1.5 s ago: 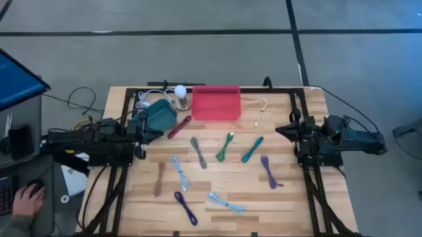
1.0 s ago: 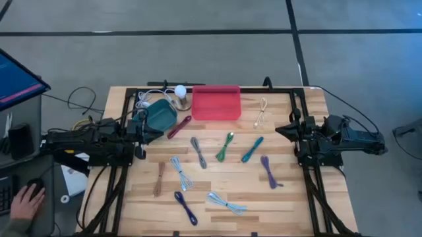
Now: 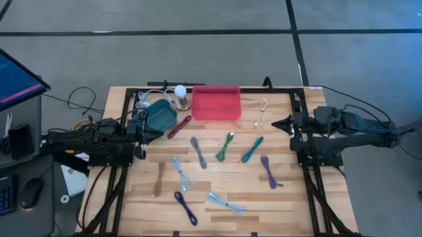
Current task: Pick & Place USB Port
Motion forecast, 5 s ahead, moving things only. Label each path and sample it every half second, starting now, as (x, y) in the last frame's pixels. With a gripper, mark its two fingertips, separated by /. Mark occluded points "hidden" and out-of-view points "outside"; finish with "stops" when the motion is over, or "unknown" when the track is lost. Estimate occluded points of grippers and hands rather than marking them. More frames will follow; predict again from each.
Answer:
teal USB cable: (253, 149) (253, 149) (253, 149) (253, 149) (253, 149) (253, 149) (252, 151) (247, 144) (241, 130) (237, 109) (223, 99)
robot's right gripper: (272, 124)/(272, 124) (267, 126)/(267, 126) (263, 131)/(263, 131) (260, 141)/(260, 133) (255, 147)/(255, 138) (254, 151)/(253, 144) (253, 151)/(252, 149) (247, 143)/(247, 143) (242, 130)/(242, 129) (238, 108)/(238, 108) (224, 99)/(224, 99)

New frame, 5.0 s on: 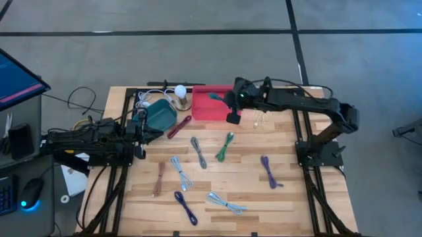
robot's right gripper: (224, 99)/(224, 99) (220, 95)/(220, 95) (219, 100)/(219, 100) (219, 101)/(219, 101) (217, 101)/(218, 98) (216, 96)/(217, 92) (226, 98)/(227, 95) (232, 107)/(232, 104) (238, 112)/(239, 109) (249, 117)/(250, 114) (252, 128)/(252, 125)

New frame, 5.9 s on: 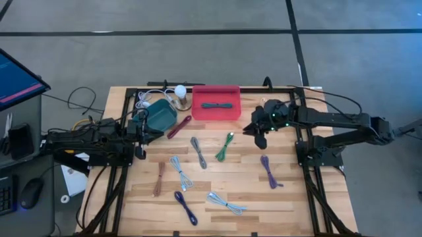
white USB cable: (261, 113) (261, 113) (261, 113) (261, 113) (261, 113) (260, 113) (260, 112) (259, 105) (249, 105) (228, 114) (211, 121)
robot's left gripper: (164, 133)/(164, 134) (164, 133)/(164, 134) (164, 133)/(164, 134) (164, 133)/(164, 134) (164, 133)/(164, 134) (165, 134)/(164, 135) (165, 134)/(165, 135) (165, 134)/(165, 135) (164, 129)/(164, 130) (165, 125)/(165, 130) (173, 126)/(173, 132)
robot's right gripper: (243, 131)/(243, 129) (258, 106)/(260, 105) (265, 101)/(271, 99) (260, 108)/(268, 106) (259, 114)/(265, 112) (256, 118)/(262, 116) (258, 116)/(258, 116) (260, 111)/(260, 111) (254, 109)/(254, 109) (232, 119)/(232, 119) (207, 129)/(207, 129)

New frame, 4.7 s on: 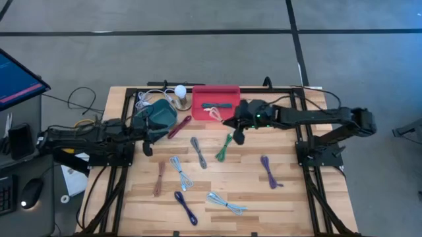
white USB cable: (219, 119) (206, 123) (192, 126) (179, 130) (178, 130) (176, 130) (175, 130) (165, 122) (157, 117) (155, 116) (153, 115)
robot's left gripper: (169, 127)/(169, 132) (173, 125)/(174, 133) (174, 127)/(174, 134) (173, 124)/(174, 132) (178, 126)/(179, 133) (179, 129)/(179, 130) (178, 129)/(178, 129) (169, 120)/(169, 120) (156, 111)/(156, 112) (152, 110)/(153, 110) (155, 113)/(155, 113)
robot's right gripper: (222, 124)/(222, 124) (197, 133)/(197, 133) (185, 132)/(185, 132) (183, 133)/(183, 133) (180, 136)/(180, 136) (179, 136)/(179, 136) (183, 134)/(183, 132) (196, 127)/(196, 126) (213, 122)/(213, 122) (235, 119)/(235, 119) (245, 120)/(246, 120)

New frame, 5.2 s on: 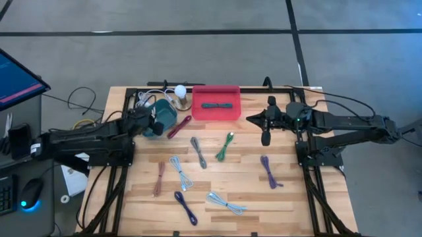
robot's left gripper: (156, 115)/(156, 115) (154, 116)/(157, 117) (159, 115)/(161, 116) (179, 125)/(179, 126) (183, 132)/(183, 132) (182, 136)/(182, 136) (186, 128)/(186, 128) (178, 125)/(178, 125) (179, 130)/(179, 130) (178, 129)/(179, 130) (175, 126)/(178, 129)
robot's right gripper: (246, 119)/(246, 119) (246, 119)/(246, 119) (249, 122)/(249, 122) (256, 122)/(256, 122) (253, 125)/(253, 124) (250, 125)/(250, 125) (253, 121)/(253, 121) stops

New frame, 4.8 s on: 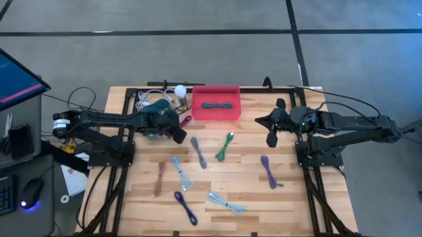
maroon USB cable: (179, 127) (179, 127) (179, 127) (179, 127) (179, 127) (179, 127) (180, 127) (181, 128) (184, 129) (191, 120) (197, 109)
robot's left gripper: (176, 127)/(179, 129) (172, 129)/(174, 131) (174, 135)/(176, 137) (176, 127)/(177, 128) (180, 125)/(182, 126) (177, 126)/(179, 128) (174, 131)/(177, 133) (175, 132)/(177, 133) (178, 136)/(178, 136) (181, 127)/(181, 127) (192, 110)/(192, 110)

